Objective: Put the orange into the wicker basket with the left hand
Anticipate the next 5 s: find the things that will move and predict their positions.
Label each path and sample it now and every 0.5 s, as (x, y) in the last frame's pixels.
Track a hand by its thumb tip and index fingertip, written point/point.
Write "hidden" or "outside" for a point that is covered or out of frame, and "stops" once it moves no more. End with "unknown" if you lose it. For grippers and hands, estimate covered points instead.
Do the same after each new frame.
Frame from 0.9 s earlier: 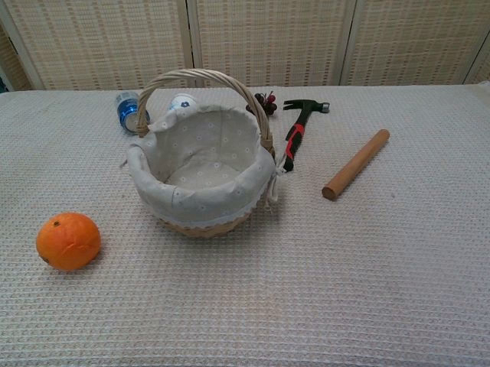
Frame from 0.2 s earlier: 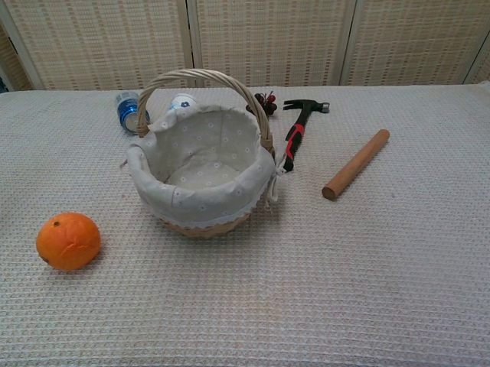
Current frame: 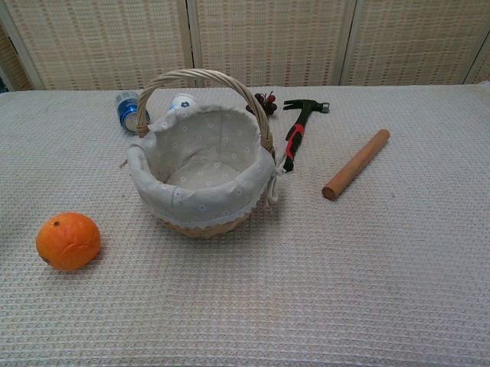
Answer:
orange: (68, 241) (68, 241) (68, 241) (66, 239) (54, 228) (13, 133) (59, 86) (109, 104) (140, 128) (146, 125) (156, 126)
left robot hand: outside (8, 245)/(60, 168) (54, 264)/(102, 188) (74, 271)/(113, 205) (70, 251)/(91, 212) (32, 156)/(46, 121) (82, 109)/(94, 75) (132, 127)/(141, 92) (162, 150)/(169, 114) (169, 144)/(177, 95) (181, 142)/(187, 80)

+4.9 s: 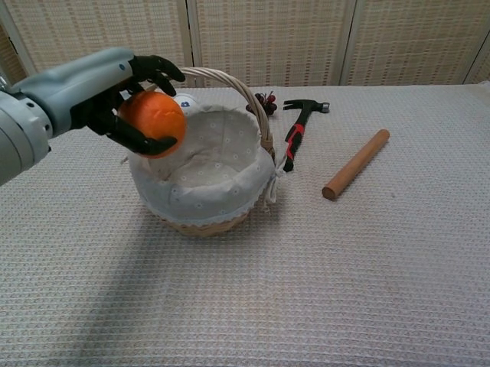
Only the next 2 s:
orange: (152, 125) (172, 134) (188, 143) (211, 178) (211, 176)
left robot hand: (176, 141)/(184, 80) (199, 149)/(199, 81) (216, 158)/(209, 84) (208, 177)/(202, 85) (108, 197)/(125, 98)

